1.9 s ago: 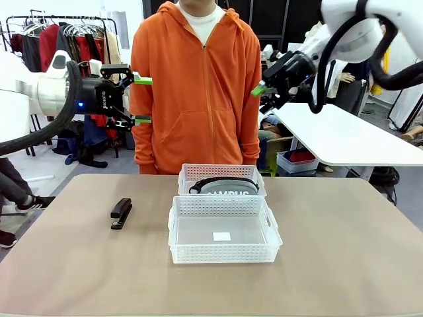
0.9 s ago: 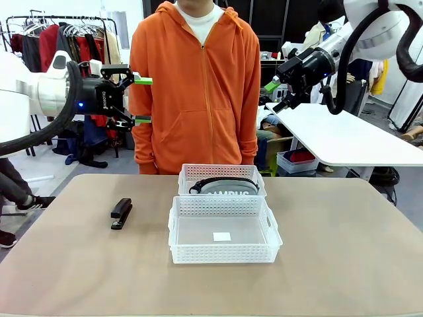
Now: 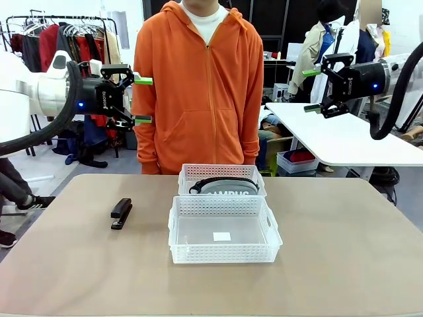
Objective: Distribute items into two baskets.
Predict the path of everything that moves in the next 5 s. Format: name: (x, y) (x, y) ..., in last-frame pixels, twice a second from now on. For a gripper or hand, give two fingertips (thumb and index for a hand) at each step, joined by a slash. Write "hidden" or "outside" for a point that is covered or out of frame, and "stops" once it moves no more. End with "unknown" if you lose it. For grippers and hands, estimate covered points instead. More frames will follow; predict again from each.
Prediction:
hand on the left: outside outside outside outside outside outside (163, 178)/(158, 186) (166, 150)/(164, 158) (146, 153)/(133, 169) (141, 168)/(129, 191) (141, 168)/(128, 192)

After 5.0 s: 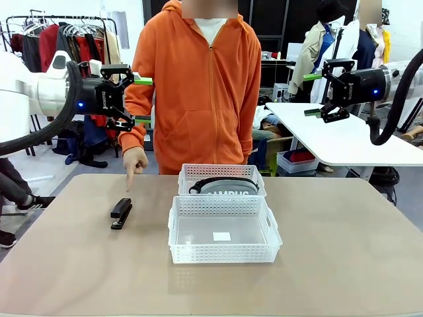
hand on the left: (141, 168)/(128, 192) (142, 168)/(130, 190) (141, 167)/(129, 191) (143, 167)/(131, 190) stops
robot's left gripper: (152, 84)/(151, 117) (152, 84)/(151, 118) (145, 96)/(136, 126) (130, 104)/(110, 125) (130, 126)/(104, 135) (130, 127)/(103, 135) (130, 127)/(103, 135) (125, 135)/(97, 140) (125, 149)/(97, 150) (132, 178)/(104, 177) (127, 200)/(99, 195)

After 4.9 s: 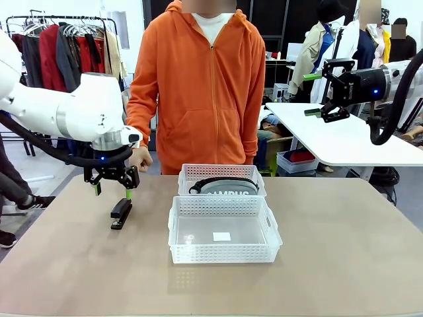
black stapler: (121, 213) (121, 213) (121, 213) (121, 213) (118, 213) (118, 209) (107, 186) (94, 158) (86, 139) (86, 133) (86, 127)
hand on the left: (145, 166)/(133, 190) (147, 167)/(135, 190) (149, 167)/(137, 190) (149, 168)/(138, 191) (149, 167)/(138, 191) (149, 165)/(139, 190) (154, 170)/(146, 189) (161, 176)/(155, 188) (165, 179)/(161, 187) stops
robot's left gripper: (127, 198)/(99, 194) (128, 200)/(100, 196) (128, 207)/(100, 204) (127, 216)/(102, 214) (121, 215)/(110, 214) (121, 213)/(111, 212) (111, 193)/(100, 192) (99, 158)/(88, 157) (95, 127)/(83, 126) stops

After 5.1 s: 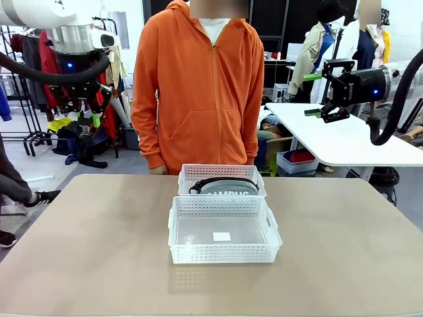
black stapler: (86, 125) (86, 125) (86, 125) (86, 125) (86, 125) (90, 125) (116, 124) (157, 124) (183, 120) (194, 120) (200, 126)
hand on the left: (167, 177)/(163, 185) (198, 135)/(205, 149) (198, 171)/(199, 197) (196, 170)/(197, 195) (196, 168)/(197, 194) (203, 165)/(202, 191) (207, 165)/(205, 190) stops
robot's left gripper: (96, 125)/(84, 124) (96, 125)/(84, 124) (96, 125)/(84, 124) (96, 125)/(84, 124) (96, 125)/(84, 124) (96, 125)/(84, 124) (118, 125)/(108, 123) (153, 126)/(147, 122) (180, 123)/(177, 117) (188, 124)/(185, 118) (193, 128)/(191, 122)

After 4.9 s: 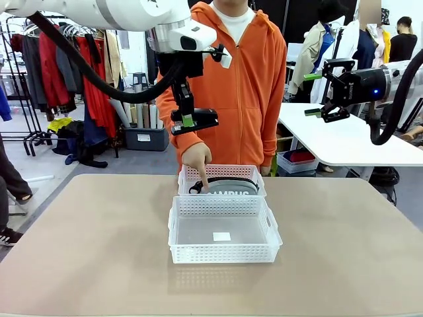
black stapler: (195, 122) (223, 142) (234, 162) (235, 185) (232, 200) (227, 209) (221, 218) (220, 221) (221, 225) stops
robot's left gripper: (189, 125)/(187, 119) (217, 147)/(217, 140) (226, 165)/(227, 158) (229, 187)/(230, 180) (220, 210)/(221, 204) (213, 221)/(213, 215) (214, 221)/(214, 215) (212, 224)/(212, 218) (215, 228)/(214, 223) stops

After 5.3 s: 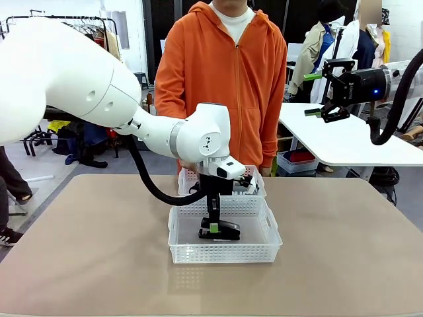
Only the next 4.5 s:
hand on the left: (203, 164)/(201, 190) (203, 164)/(201, 190) (203, 164)/(201, 190) (204, 164)/(201, 190) (204, 164)/(201, 189) (204, 164)/(201, 189) outside outside outside (179, 180)/(175, 188)
robot's left gripper: (214, 231)/(214, 224) (215, 232)/(214, 217) (214, 232)/(213, 215) (215, 232)/(214, 216) (215, 232)/(214, 216) (215, 232)/(214, 216) (215, 211)/(211, 196) (202, 175)/(189, 169) (189, 164)/(174, 160) (190, 165)/(175, 162)

